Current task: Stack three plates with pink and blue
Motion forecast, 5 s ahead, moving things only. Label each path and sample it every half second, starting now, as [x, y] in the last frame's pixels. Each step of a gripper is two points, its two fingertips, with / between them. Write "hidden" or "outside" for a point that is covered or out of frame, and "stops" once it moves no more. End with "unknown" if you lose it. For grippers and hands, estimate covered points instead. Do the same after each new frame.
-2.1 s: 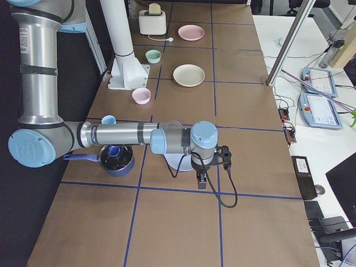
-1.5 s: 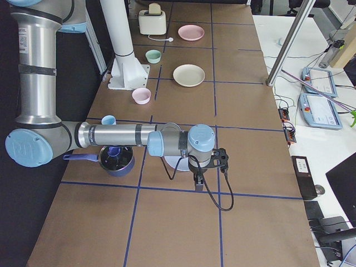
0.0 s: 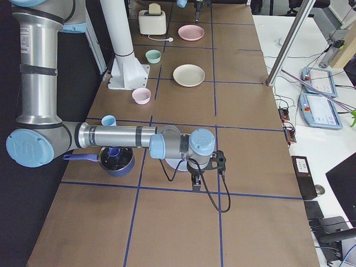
pink plate: [191, 32] [191, 32] [192, 34] [196, 40] [192, 53] [188, 67] [188, 73] stops
blue plate: [185, 152] [185, 152] [185, 152] [185, 152] [185, 152] [185, 152] [185, 152] [185, 152] [185, 151] [185, 149] [188, 121]
robot's left gripper: [195, 22]/[195, 26] [195, 25]/[195, 29] [194, 29]/[194, 30] [198, 32]/[198, 32] [197, 49]/[197, 49] [189, 62]/[189, 62] [194, 55]/[194, 56] [199, 46]/[198, 47] [199, 46]/[199, 47] [199, 45]/[199, 46] [200, 43]/[200, 44]
robot's right gripper: [193, 167]/[194, 186] [192, 166]/[194, 185] [192, 166]/[193, 185] [191, 167]/[193, 186] [192, 165]/[193, 184] [192, 163]/[193, 182] [191, 159]/[193, 178] [184, 162]/[184, 179] [186, 162]/[186, 177] [187, 167]/[187, 169] [196, 134]/[196, 134]

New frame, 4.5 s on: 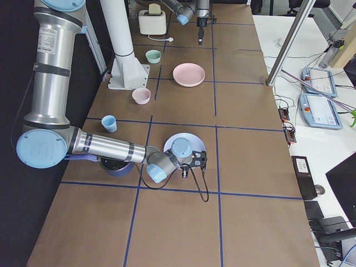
blue plate: [185, 151] [188, 122] [192, 94] [194, 71] [192, 72] [189, 73] stops
robot's left gripper: [199, 45]/[199, 46] [200, 44]/[200, 44] [202, 41]/[202, 42] [202, 41]/[202, 41] [202, 41]/[203, 41] [206, 36]/[207, 37] [215, 16]/[213, 20] outside/[211, 1] outside outside outside
robot's right gripper: [187, 167]/[186, 170] [195, 136]/[195, 137] [195, 92]/[195, 93] [189, 80]/[189, 81] [188, 79]/[188, 82] [199, 89]/[197, 101] [214, 119]/[215, 134] [201, 152]/[205, 170] [195, 161]/[198, 180] [194, 164]/[196, 183] [192, 167]/[195, 186]

